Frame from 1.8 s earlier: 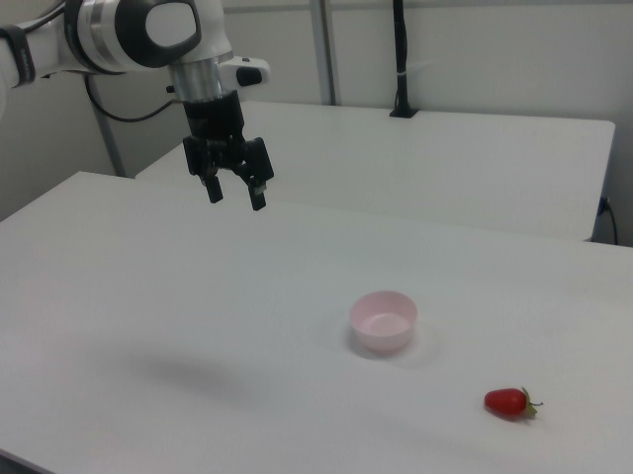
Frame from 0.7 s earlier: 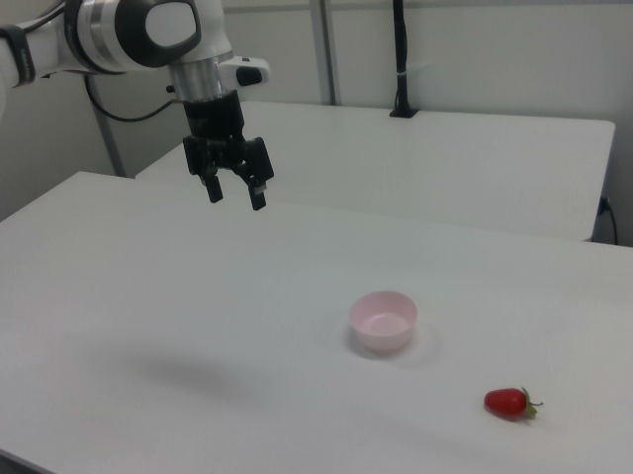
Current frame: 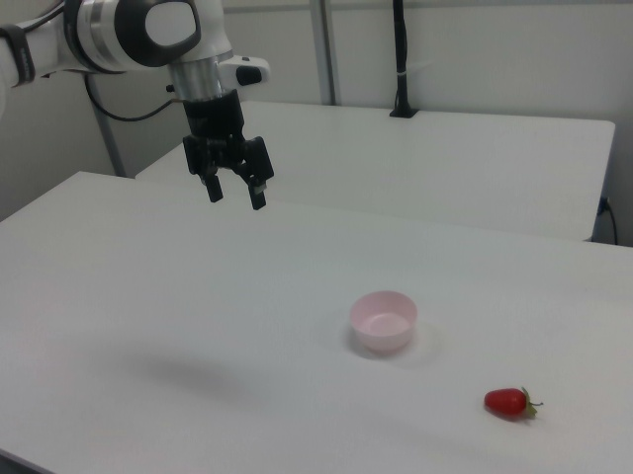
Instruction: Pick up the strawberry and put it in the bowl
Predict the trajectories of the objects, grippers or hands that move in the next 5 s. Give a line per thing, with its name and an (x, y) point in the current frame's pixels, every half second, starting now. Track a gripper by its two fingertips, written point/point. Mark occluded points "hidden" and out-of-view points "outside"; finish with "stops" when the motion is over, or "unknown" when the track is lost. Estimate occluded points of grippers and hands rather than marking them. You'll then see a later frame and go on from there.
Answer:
red strawberry: (510, 403) (510, 403) (510, 403) (510, 403) (510, 403) (510, 403) (510, 403) (510, 403) (510, 403) (509, 400) (497, 375)
gripper: (260, 208)/(221, 201) (260, 208)/(221, 201) (260, 207)/(221, 201) (260, 208)/(221, 201) (289, 218)/(247, 210) (377, 264)/(331, 247) (472, 345)/(428, 316) (520, 409)/(487, 368) (538, 421)/(513, 379) (528, 422)/(507, 385) (524, 404)/(513, 385)

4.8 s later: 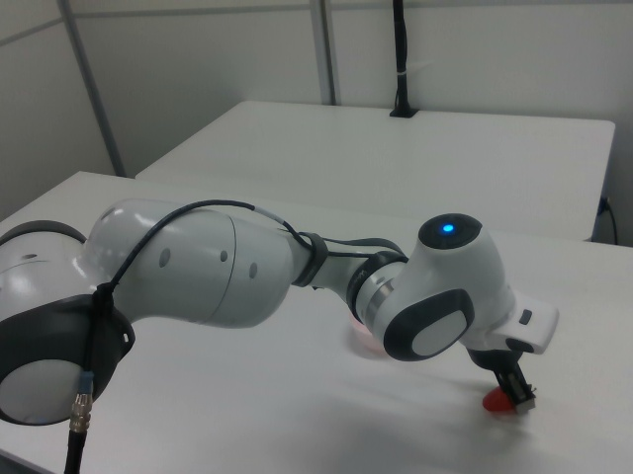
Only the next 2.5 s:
red strawberry: (507, 398) (486, 349) (426, 305) (384, 295) (376, 329) (376, 329)
gripper: (525, 410)/(514, 391) (511, 370)/(500, 353) (436, 296)/(426, 283) (403, 295)/(383, 271) (339, 247)/(313, 226) (242, 206)/(210, 194)

